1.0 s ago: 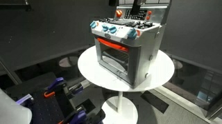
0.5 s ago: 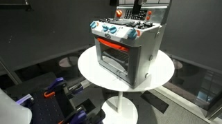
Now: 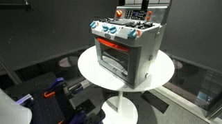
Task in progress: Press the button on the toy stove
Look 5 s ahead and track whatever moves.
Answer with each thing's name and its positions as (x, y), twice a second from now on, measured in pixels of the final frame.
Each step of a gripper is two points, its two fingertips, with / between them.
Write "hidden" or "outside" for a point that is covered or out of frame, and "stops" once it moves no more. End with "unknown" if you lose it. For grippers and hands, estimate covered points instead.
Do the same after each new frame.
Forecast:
black robot gripper: (122, 6)/(144, 10) (133, 7)/(155, 8) (140, 11)/(160, 10) (145, 14)/(162, 12) (146, 14)/(162, 12) (149, 15)/(165, 12) (150, 15)/(166, 13) (151, 16)/(167, 13) (152, 16)/(169, 14) (151, 15)/(169, 13) (149, 14)/(166, 11)

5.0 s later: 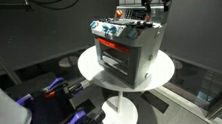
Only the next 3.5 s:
black robot gripper: (149, 14)/(166, 11) (147, 14)/(163, 12) (146, 14)/(163, 12) (147, 14)/(163, 12) (148, 14)/(164, 12) (148, 14)/(164, 12) (148, 14)/(165, 12) (143, 12)/(160, 10)

